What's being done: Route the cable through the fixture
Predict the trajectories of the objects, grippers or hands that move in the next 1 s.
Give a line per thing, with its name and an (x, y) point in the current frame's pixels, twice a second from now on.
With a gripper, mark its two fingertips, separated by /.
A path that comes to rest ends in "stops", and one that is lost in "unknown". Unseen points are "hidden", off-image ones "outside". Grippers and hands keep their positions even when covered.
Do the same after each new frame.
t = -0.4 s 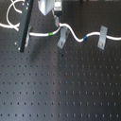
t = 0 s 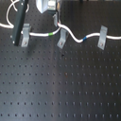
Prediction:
robot gripper: (56, 26)/(58, 23) (59, 26)/(60, 24) (60, 27)/(62, 24)

